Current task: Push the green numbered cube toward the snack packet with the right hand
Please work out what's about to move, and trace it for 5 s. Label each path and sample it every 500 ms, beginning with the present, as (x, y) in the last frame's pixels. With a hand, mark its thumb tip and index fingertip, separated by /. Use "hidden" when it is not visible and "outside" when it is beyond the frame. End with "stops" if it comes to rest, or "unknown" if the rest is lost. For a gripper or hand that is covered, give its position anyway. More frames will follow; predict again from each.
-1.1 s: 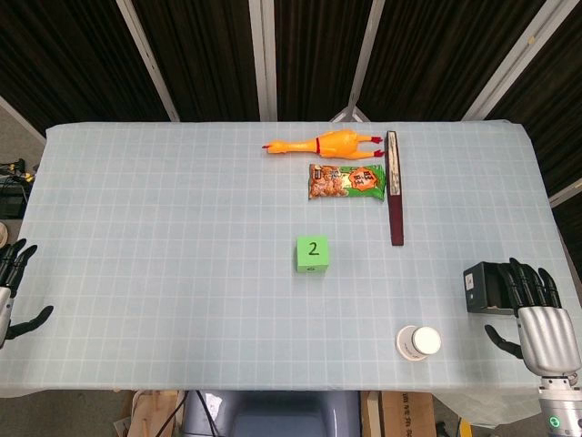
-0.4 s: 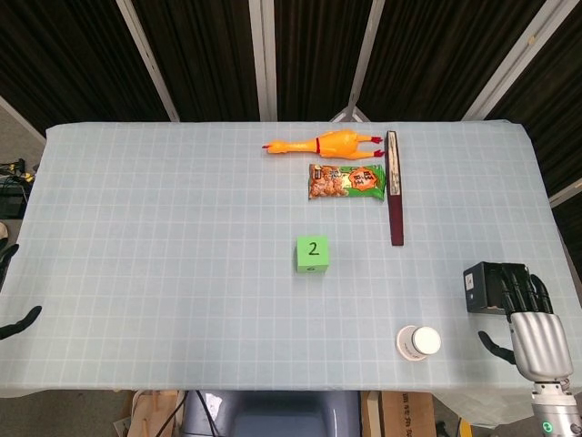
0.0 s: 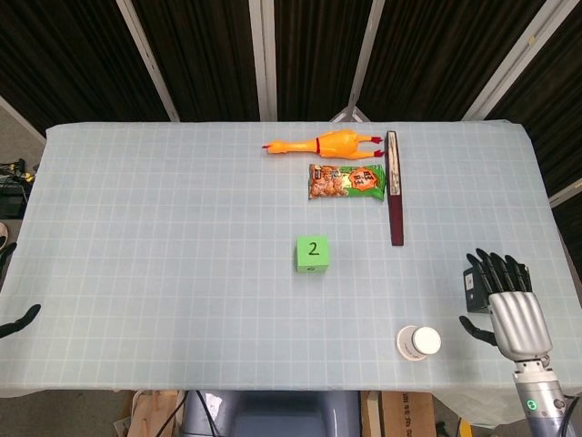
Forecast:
left hand: (39, 306)/(15, 244) (38, 304)/(15, 242) (35, 301)/(13, 239) (33, 300)/(9, 239) (30, 300)/(3, 239) stops
right hand: (461, 318)/(468, 255) (397, 280)/(383, 233) (328, 287)/(310, 254) (296, 290)/(279, 258) (295, 291)/(278, 263) (299, 291)/(284, 264) (306, 291)/(293, 262) (314, 293)/(301, 263) (319, 296)/(305, 268) (323, 299)/(309, 272) (331, 302)/(317, 274)

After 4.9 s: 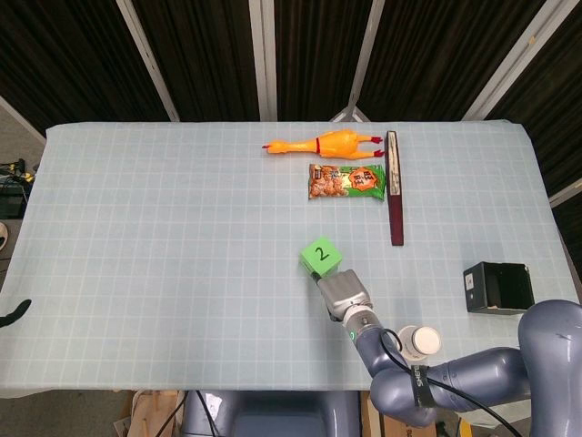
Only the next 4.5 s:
green numbered cube: (321, 257) (330, 254) (335, 252) (339, 248) (336, 242) (335, 238) (337, 234) stops
right hand: (328, 302)/(314, 275) (344, 300)/(330, 271) (357, 296)/(343, 265) (367, 286)/(356, 255) (363, 277)/(353, 246) (359, 264)/(352, 239) (364, 256)/(356, 228) (382, 244)/(378, 213) (439, 224)/(452, 177) (457, 291)/(461, 239)

